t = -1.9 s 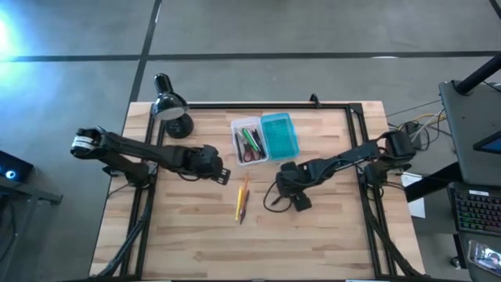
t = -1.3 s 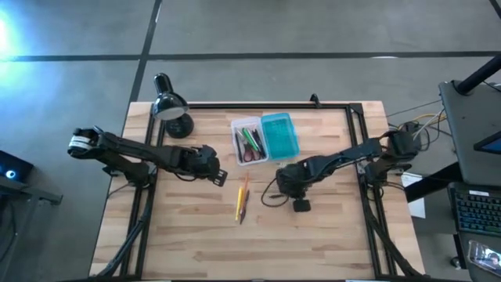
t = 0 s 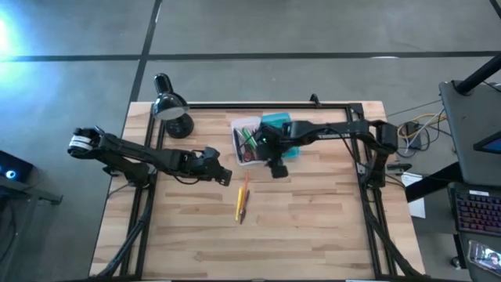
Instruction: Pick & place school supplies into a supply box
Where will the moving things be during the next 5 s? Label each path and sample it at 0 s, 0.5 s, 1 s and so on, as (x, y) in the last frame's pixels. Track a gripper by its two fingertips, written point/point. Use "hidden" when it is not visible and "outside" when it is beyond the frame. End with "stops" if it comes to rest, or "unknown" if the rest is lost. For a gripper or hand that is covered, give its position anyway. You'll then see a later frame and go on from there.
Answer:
robot's left gripper: (226, 172)/(229, 173) (222, 178)/(225, 179) (222, 182)/(224, 183) (221, 182)/(224, 183) (221, 180)/(224, 181) (222, 180)/(224, 181) (222, 179)/(224, 180) (229, 181)/(231, 181) (235, 188)/(238, 190) (245, 200)/(248, 203) (247, 203)/(251, 206)
robot's right gripper: (265, 165)/(264, 160) (249, 176)/(249, 176) (242, 176)/(242, 176) (262, 178)/(262, 178) (265, 170)/(265, 170) stops

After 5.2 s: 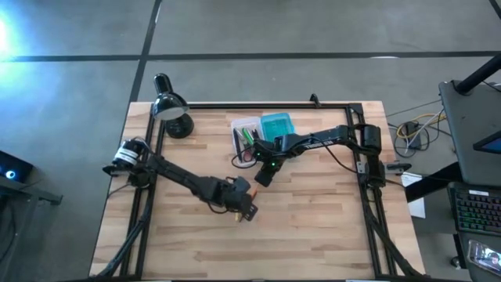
orange pencil: (251, 197) (251, 197) (251, 197) (252, 193) (252, 170) (247, 145) (241, 142) stops
robot's left gripper: (248, 201)/(252, 204) (249, 198)/(252, 200) (248, 202)/(250, 204) (247, 200)/(247, 201) (247, 184)/(247, 185) (250, 148)/(251, 148) (251, 151)/(252, 151) (245, 151)/(248, 152) (229, 174)/(231, 176) (218, 189)/(219, 190) (218, 191)/(219, 193)
robot's right gripper: (265, 173)/(265, 173) (265, 173)/(265, 173) (265, 173)/(265, 173) (265, 173)/(265, 173) (276, 143)/(276, 143) (285, 134)/(285, 134) (289, 139)/(289, 139) (279, 151)/(279, 151) (271, 186)/(269, 181) (257, 201)/(251, 192) (257, 199)/(257, 198)

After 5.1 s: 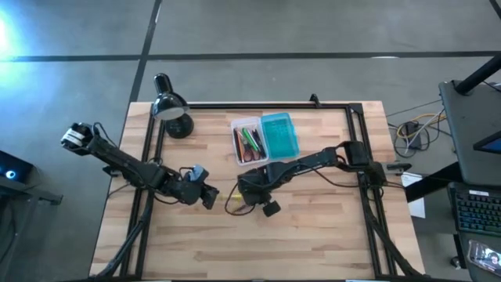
yellow pencil: (237, 197) (235, 195) (233, 193) (232, 192) (232, 191) (235, 189) (249, 139) (256, 136) stops
dark pen: (247, 204) hidden hidden hidden (250, 143) stops
robot's left gripper: (218, 191)/(219, 192) (218, 185)/(220, 187) (228, 192)/(229, 194) (234, 192)/(233, 196) (233, 188)/(231, 191) (234, 189)/(233, 190) (252, 153)/(253, 153) (252, 141)/(255, 140) (225, 143)/(229, 143) (241, 130)/(244, 130) (252, 136)/(255, 136)
robot's right gripper: (258, 198)/(258, 198) (255, 155)/(255, 155) (257, 155)/(262, 151) (278, 157)/(281, 146) (287, 159)/(291, 148) (289, 159)/(293, 149) (298, 139)/(304, 130) (306, 144)/(312, 134) (304, 138)/(310, 137) (303, 139)/(306, 139) (302, 137)/(303, 138)

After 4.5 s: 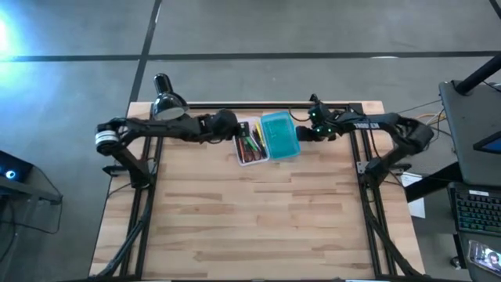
yellow pencil: (260, 135) (259, 135) (259, 135) (258, 135) (253, 136) (249, 136) (240, 139) stops
orange pencil: (240, 145) (240, 145) (239, 145) (239, 146) (236, 147) (233, 148) (221, 149) stops
dark pen: (250, 143) (250, 143) (249, 143) (249, 143) (246, 144) (242, 145) (232, 146) stops
supply box with teal lid: (265, 139) (264, 138) (264, 138) (263, 138) (257, 136) (252, 138) (247, 143) stops
robot's left gripper: (241, 130)/(244, 130) (252, 136)/(255, 136) (257, 137)/(261, 138) (256, 141)/(260, 142) (256, 141)/(260, 142) (259, 133)/(262, 135) (246, 126)/(250, 128) (221, 142)/(224, 143) (204, 149)/(208, 150) (210, 151)/(214, 151) (213, 148)/(217, 148)
robot's right gripper: (303, 139)/(306, 139) (302, 137)/(303, 138) (297, 140)/(299, 140) (293, 137)/(295, 138) (285, 127)/(287, 128) (275, 125)/(276, 125) (271, 126)/(272, 126) (291, 137)/(293, 137) (288, 135)/(289, 135) (283, 137)/(285, 137) (277, 138)/(279, 138)

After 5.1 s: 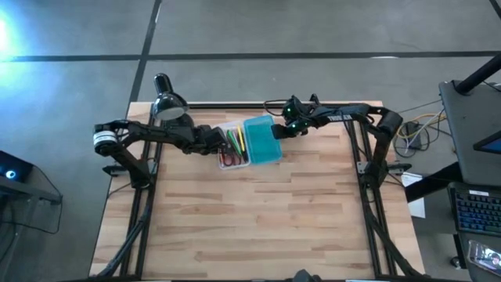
robot's left gripper: (213, 147)/(217, 147) (213, 147)/(217, 147) (214, 146)/(218, 146) (218, 143)/(222, 143) (229, 139)/(232, 138) (226, 140)/(229, 139) (228, 138)/(231, 138) (235, 141)/(238, 140) (231, 146)/(234, 146) (223, 134)/(226, 135) (209, 153)/(210, 156)
robot's right gripper: (276, 137)/(278, 137) (274, 131)/(276, 130) (269, 123)/(270, 123) (261, 129)/(263, 129) (256, 136)/(257, 135) (253, 146)/(254, 145) (248, 147)/(249, 146) (249, 147)/(250, 146) (249, 140)/(251, 139) (272, 103)/(273, 101) (305, 122)/(306, 120)

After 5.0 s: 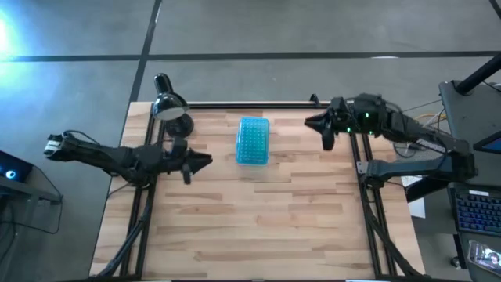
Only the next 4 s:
robot's left gripper: (209, 153)/(210, 156) (203, 159)/(203, 162) (203, 165)/(203, 168) (199, 160)/(199, 162) (195, 151)/(195, 154) stops
robot's right gripper: (305, 122)/(306, 120) (312, 138)/(312, 135) (314, 149)/(314, 147) (313, 156)/(313, 154) (318, 154)/(318, 152) (318, 162)/(317, 160) stops

